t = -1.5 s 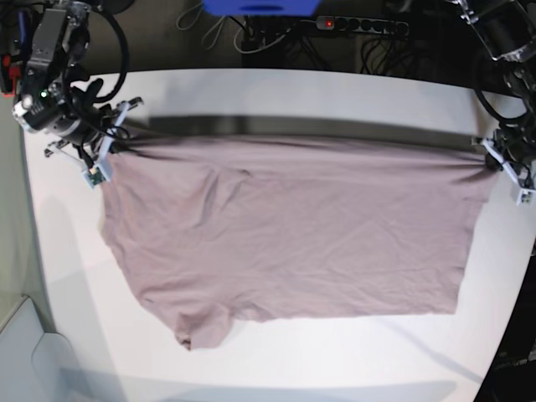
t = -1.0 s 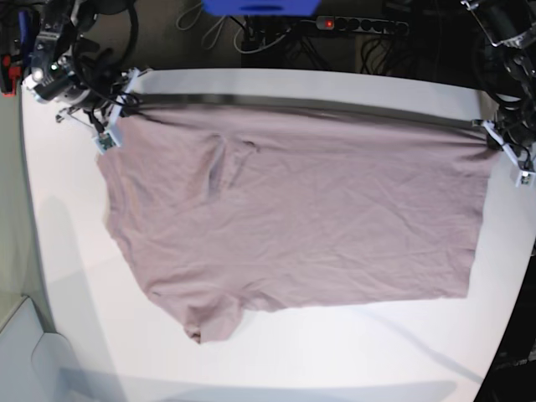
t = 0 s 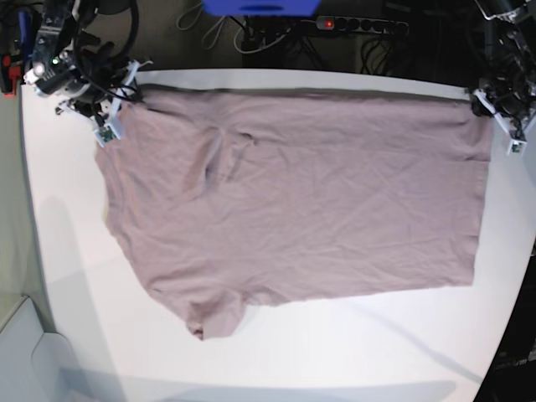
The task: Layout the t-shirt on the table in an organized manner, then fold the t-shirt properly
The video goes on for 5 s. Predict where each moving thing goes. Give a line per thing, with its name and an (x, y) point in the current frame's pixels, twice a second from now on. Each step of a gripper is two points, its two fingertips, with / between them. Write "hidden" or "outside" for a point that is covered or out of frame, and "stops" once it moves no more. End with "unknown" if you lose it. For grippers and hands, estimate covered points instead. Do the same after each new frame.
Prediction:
robot's left gripper: (492, 114)/(475, 110) (500, 108)/(481, 103) (516, 118)/(490, 115) (531, 149)/(490, 148) outside/(501, 172) outside/(511, 151) outside/(502, 150) outside/(501, 150) outside/(506, 170) outside/(505, 216) (490, 256)/(456, 269)
robot's right gripper: (140, 97)/(122, 106) (118, 95)/(100, 103) (88, 158)/(69, 163) (117, 229)/(99, 235) (166, 292)/(150, 294) (180, 275)/(165, 277) (156, 278)/(140, 280) (146, 275)/(129, 276) (147, 269)/(143, 270) (139, 267)/(138, 267) (134, 267)/(133, 267)

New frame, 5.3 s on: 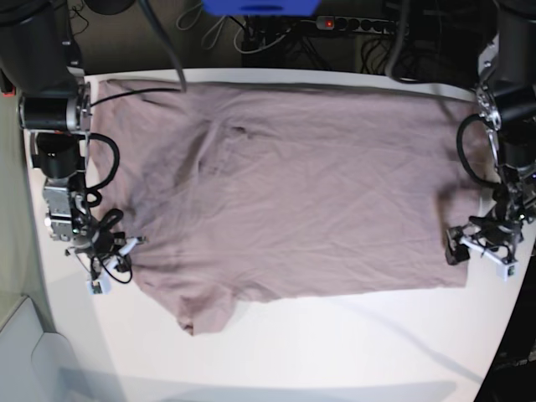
mauve t-shirt: (281, 193) (281, 193) (281, 193) (278, 191) (273, 184) (275, 173) (279, 159) (281, 152) stops
robot's left gripper: (484, 253)/(449, 262) (469, 249)/(433, 258) (451, 251)/(450, 251) (444, 249)/(442, 249) (440, 255)/(438, 255) (463, 247)/(462, 247) (474, 214)/(472, 214) (470, 188)/(468, 188) (467, 181)/(465, 181) (466, 175)/(465, 175) (465, 171)/(464, 171)
robot's right gripper: (129, 266)/(128, 266) (129, 266)/(128, 266) (129, 266)/(128, 266) (129, 267)/(127, 267) (100, 258)/(99, 258) (101, 243)/(100, 243) (75, 219)/(74, 219) (89, 188)/(88, 188) (90, 197)/(75, 200) (145, 212)/(123, 221) (139, 202)/(118, 210)

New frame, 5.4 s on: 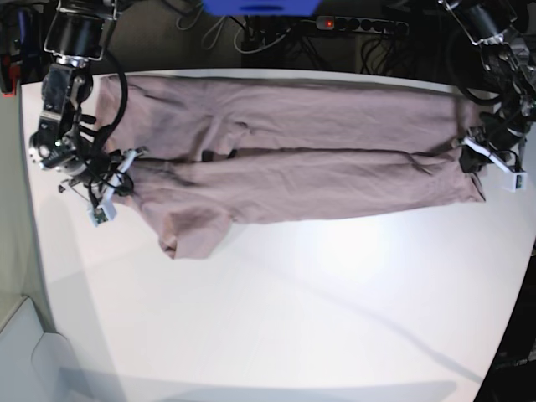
mauve t-shirt: (281, 150) (281, 143) (281, 137) (281, 131) (281, 124) stops
robot's left gripper: (466, 171)/(464, 171) (484, 180)/(482, 180) (486, 171)/(484, 171) (494, 143)/(493, 143) (496, 126)/(494, 126) (482, 114)/(481, 115) (485, 114)/(476, 118) (486, 110)/(471, 116) (485, 110)/(470, 116) (485, 111)/(470, 117) (484, 114)/(470, 120)
robot's right gripper: (132, 192)/(131, 192) (118, 208)/(117, 209) (111, 172)/(110, 173) (115, 162)/(115, 163) (118, 159)/(117, 159) (121, 143)/(120, 144) (114, 129)/(96, 138) (137, 182)/(116, 194) (190, 195)/(165, 208) (187, 197)/(183, 199) (170, 181)/(169, 182)

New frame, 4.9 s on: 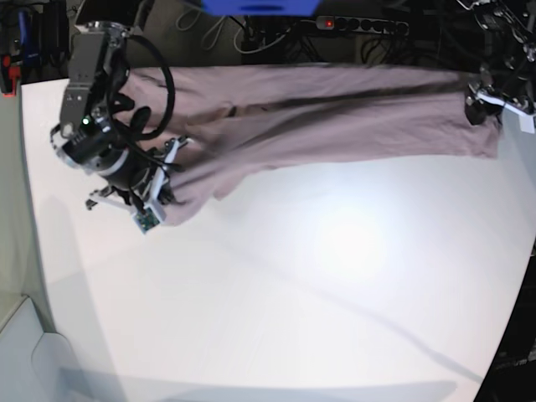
mauve t-shirt: (281, 121) (286, 118) (286, 118) (286, 118) (287, 119) (290, 121) (292, 124) stops
robot's left gripper: (484, 114)/(470, 120) (484, 114)/(470, 120) (485, 114)/(469, 120) (496, 108)/(463, 119) (495, 113)/(463, 125) (497, 139)/(463, 152) (481, 161)/(445, 173) (511, 164)/(470, 172) (510, 143)/(474, 153) (498, 152)/(468, 161) (482, 159)/(478, 160)
robot's right gripper: (171, 199)/(170, 199) (143, 146)/(142, 146) (145, 141)/(144, 142) (154, 133)/(139, 140) (156, 141)/(140, 148) (154, 150)/(138, 157) stops

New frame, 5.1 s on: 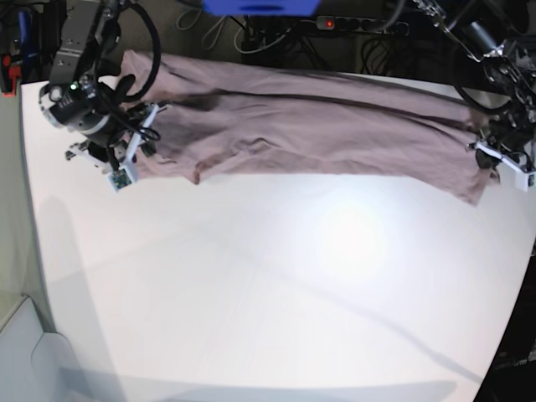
mauve t-shirt: (293, 126) (269, 124) (259, 123) (250, 122) (240, 121) stops
robot's left gripper: (483, 166)/(479, 167) (405, 183)/(400, 181) (298, 155)/(293, 151) (288, 141)/(285, 137) (274, 152)/(270, 148) (259, 145)/(255, 142) (266, 148)/(251, 136) (269, 162)/(242, 139) (377, 158)/(361, 151) (378, 150)/(362, 144) (377, 150)/(362, 144)
robot's right gripper: (153, 152)/(137, 159) (152, 158)/(136, 165) (152, 159)/(136, 166) (152, 159)/(136, 166) (152, 156)/(136, 163) (152, 156)/(136, 163) (153, 152)/(137, 159) (147, 153)/(131, 159) (123, 159)/(100, 163) (135, 132)/(103, 137) (131, 123)/(102, 122)

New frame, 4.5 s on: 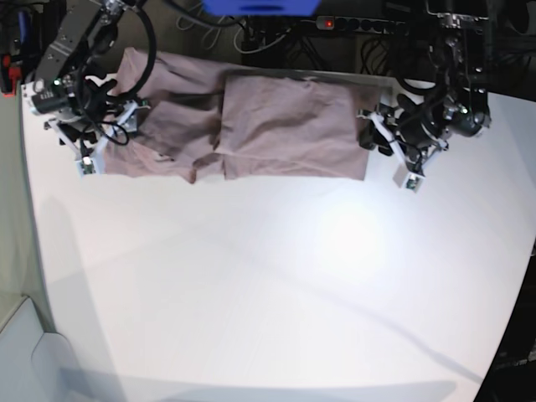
mauve t-shirt: (239, 121) (239, 121) (239, 121) (239, 122) (242, 124) (242, 130) (264, 132) (283, 131) (298, 128) (306, 127) (309, 128)
robot's left gripper: (378, 150)/(362, 144) (377, 150)/(362, 144) (377, 151)/(362, 145) (377, 157)/(361, 150) (433, 162)/(419, 161) (388, 133)/(388, 133) (377, 140)/(377, 140) stops
robot's right gripper: (135, 132)/(103, 137) (131, 123)/(102, 122) (139, 125)/(115, 123) (132, 121)/(129, 121) (130, 143)/(127, 143) (134, 155)/(131, 155) (201, 169)/(198, 170) (305, 133)/(303, 135) (329, 130)/(327, 132) (351, 133)/(349, 136) (371, 137)/(370, 140)

